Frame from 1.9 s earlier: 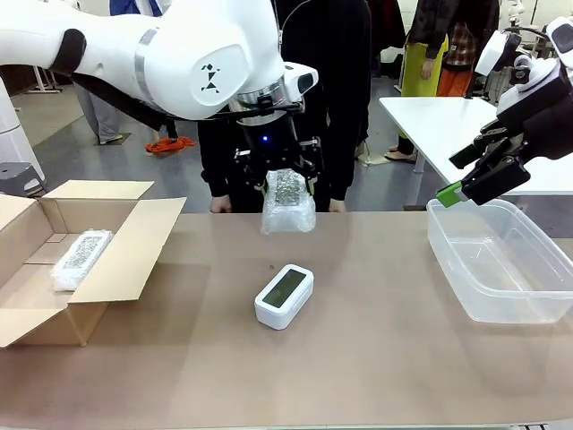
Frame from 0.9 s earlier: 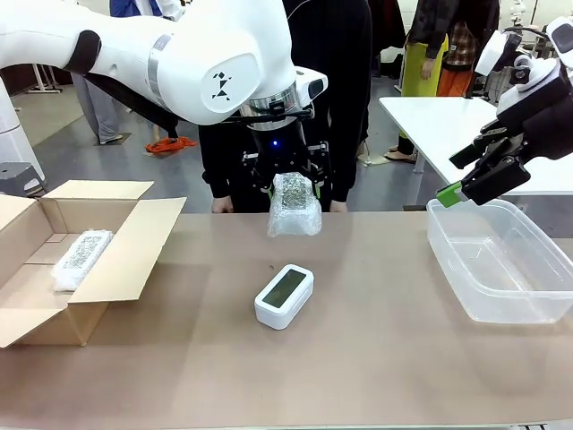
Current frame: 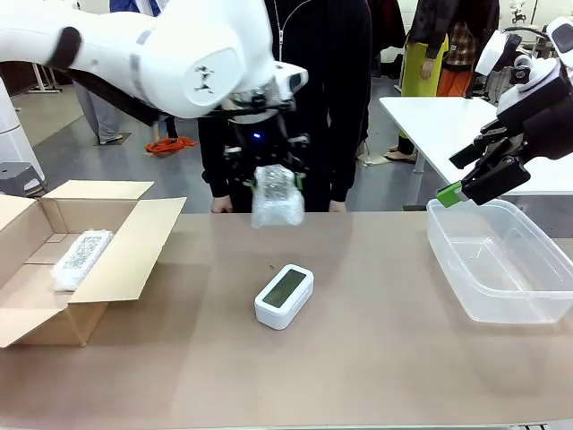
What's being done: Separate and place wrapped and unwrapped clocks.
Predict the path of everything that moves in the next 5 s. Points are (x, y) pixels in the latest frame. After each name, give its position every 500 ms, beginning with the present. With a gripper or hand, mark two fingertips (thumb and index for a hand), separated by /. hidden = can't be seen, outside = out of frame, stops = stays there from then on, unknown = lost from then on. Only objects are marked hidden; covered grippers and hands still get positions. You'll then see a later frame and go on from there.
bubble-wrapped clock: (278, 195) (129, 200) (44, 204) (40, 210) (34, 219) (31, 230) (31, 239) (30, 248) stops
robot's left gripper: (287, 183)/(250, 189) (147, 194)/(108, 201) (67, 199)/(27, 201) (70, 200)/(30, 202) (51, 220)/(14, 215) (60, 223)/(27, 217) (70, 227)/(33, 221) (68, 226)/(29, 220) (47, 226)/(5, 221) (21, 210)/outside (25, 205)/outside

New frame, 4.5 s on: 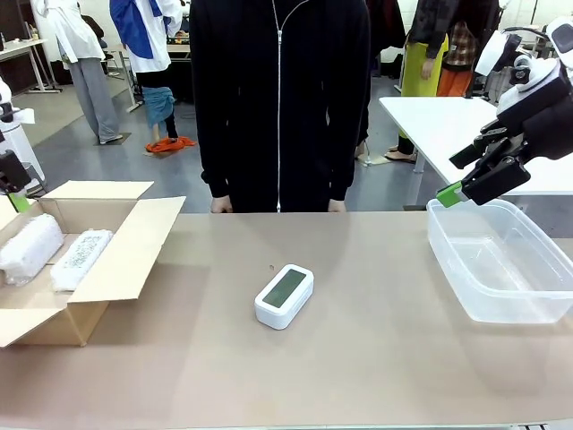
hand on the right: (329, 218)/(334, 228) (329, 218)/(334, 228) (329, 218)/(334, 228) (329, 218)/(334, 228) (329, 218)/(334, 228) (330, 218)/(334, 228) (330, 218)/(335, 228) (330, 214)/(335, 224) (330, 205)/(337, 212) (329, 195)/(338, 201) (295, 172)/(311, 194)
robot's left gripper: (21, 210)/outside (25, 205)/outside (24, 202)/outside (24, 202)/outside (24, 202)/outside (24, 202)/outside (24, 202)/outside (75, 178)/(58, 165) (89, 203)/(97, 176) (116, 192)/(123, 166) (117, 194)/(127, 165)

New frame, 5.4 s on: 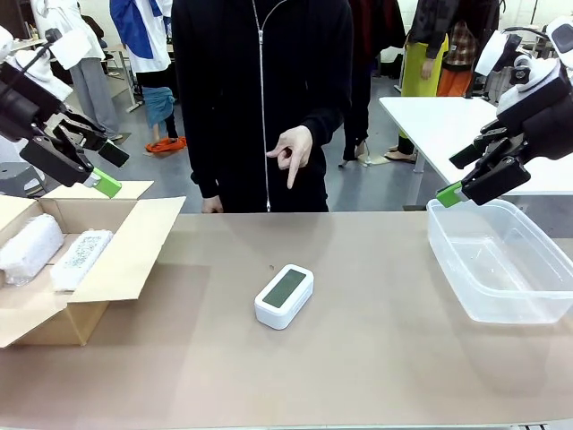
hand on the left: (221, 215)/(216, 226) (219, 216)/(213, 226) (220, 215)/(215, 226) (225, 215)/(219, 225) (228, 215)/(223, 226) (230, 214)/(225, 225) stops
hand on the right: (267, 154)/(289, 188) (264, 153)/(287, 186) (267, 155)/(288, 189) (272, 157)/(293, 190) (284, 163)/(303, 194) outside outside outside outside outside (285, 157)/(304, 189)
robot's right gripper: (448, 168)/(440, 201) (448, 168)/(440, 201) (448, 168)/(440, 201) (425, 165)/(424, 201) (302, 195)/(329, 225) (281, 211)/(313, 236) (277, 225)/(310, 249) (250, 269)/(283, 292) (257, 281)/(291, 303) (254, 280)/(288, 303) (256, 287)/(289, 311)

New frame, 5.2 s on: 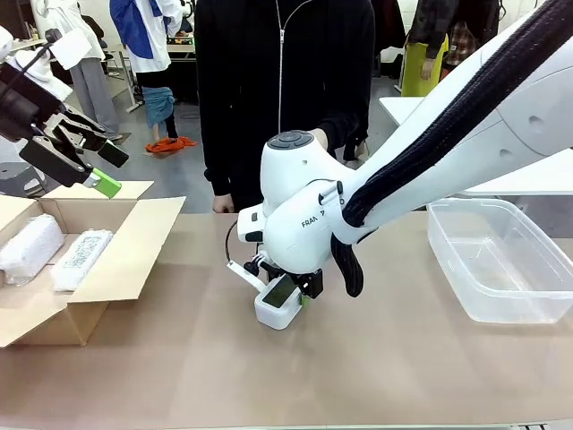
white digital clock: (284, 297) (282, 297) (280, 297) (288, 264) (295, 231) (300, 211) (302, 211) (303, 211) (369, 203) (451, 193) (494, 211)
hand on the right: (285, 157)/(304, 189) (285, 157)/(304, 189) (284, 156)/(304, 188) (302, 176)/(316, 199) (320, 195)/(329, 209) (331, 208)/(337, 217) (331, 211)/(337, 221) (332, 214)/(337, 225) stops
robot's right gripper: (255, 289)/(288, 313) (255, 298)/(282, 316) (252, 299)/(280, 316) (271, 251)/(302, 269) (281, 216)/(311, 235) (278, 201)/(309, 220) (280, 205)/(312, 225) (280, 205)/(311, 225) (309, 179)/(329, 202) (433, 169)/(429, 186) (504, 223)/(476, 227)

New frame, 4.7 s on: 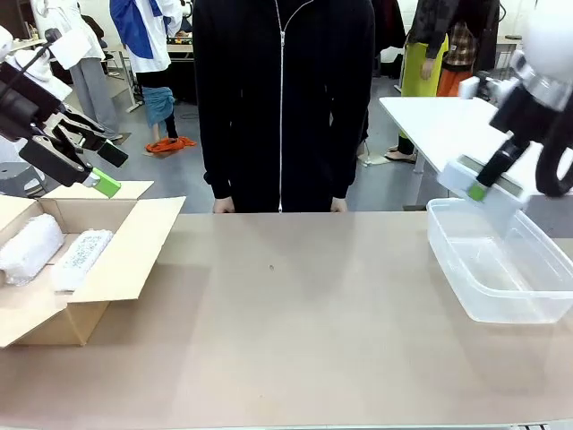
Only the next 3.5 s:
white digital clock: (483, 189) (501, 225) (501, 254) (493, 265) stops
robot's right gripper: (475, 191)/(462, 204) (505, 237)/(473, 237) (487, 257)/(457, 257) (488, 275)/(453, 275) (495, 257)/(458, 257) (527, 202)/(487, 204) (525, 183)/(486, 188) (528, 182)/(488, 187)

